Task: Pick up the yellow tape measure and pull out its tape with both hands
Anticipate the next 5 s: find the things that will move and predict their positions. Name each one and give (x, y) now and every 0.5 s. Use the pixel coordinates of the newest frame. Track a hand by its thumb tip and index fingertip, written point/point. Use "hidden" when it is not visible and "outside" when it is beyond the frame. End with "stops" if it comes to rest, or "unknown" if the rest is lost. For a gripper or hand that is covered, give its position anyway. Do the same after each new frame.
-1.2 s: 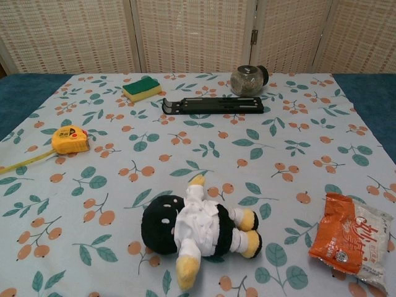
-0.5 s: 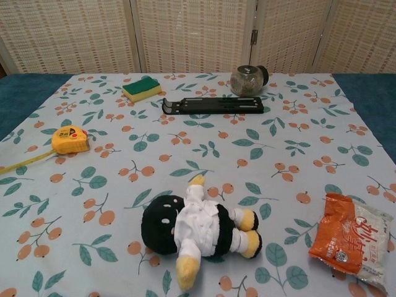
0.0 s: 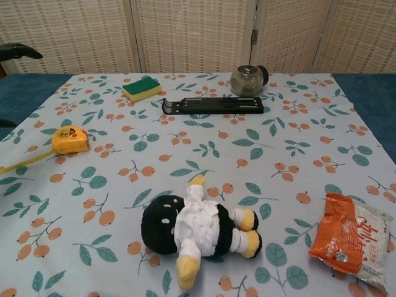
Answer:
yellow tape measure: (69, 140) (69, 140) (69, 139) (67, 137) (65, 135) (66, 136) (82, 130) (122, 111) (170, 83) (196, 74) (205, 71)
left robot hand: (16, 126)/(42, 57) (66, 139)/(91, 82) (76, 148)/(98, 97) (67, 147)/(87, 103) (59, 146)/(79, 111) (61, 147)/(78, 120) (79, 141)/(92, 117) (120, 124)/(129, 97) (169, 96)/(174, 67) (197, 86)/(198, 57) (208, 82)/(206, 54)
right robot hand: outside outside outside outside outside outside outside outside (288, 72)/(301, 11) (252, 72)/(253, 3) (235, 73)/(236, 3)

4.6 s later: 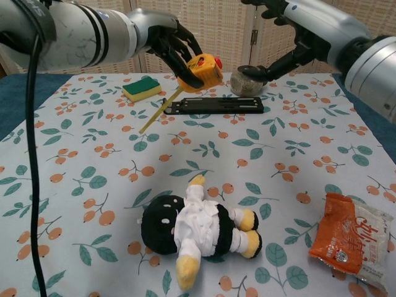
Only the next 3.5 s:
yellow tape measure: (200, 73) (206, 71) (211, 69) (211, 69) (207, 66) (203, 60) (193, 60) (183, 64)
left robot hand: (202, 85)/(202, 56) (209, 82)/(207, 53) (215, 79)/(211, 51) (215, 80)/(211, 52) (209, 78)/(204, 51) (204, 72)/(199, 44) (194, 72)/(189, 44) (181, 78)/(178, 50)
right robot hand: (243, 72)/(241, 1) (233, 73)/(234, 3) (225, 74)/(229, 4) (228, 68)/(233, 1) (242, 52)/(244, 6) (246, 46)/(244, 25) (246, 43)/(248, 37) (253, 37)/(254, 32)

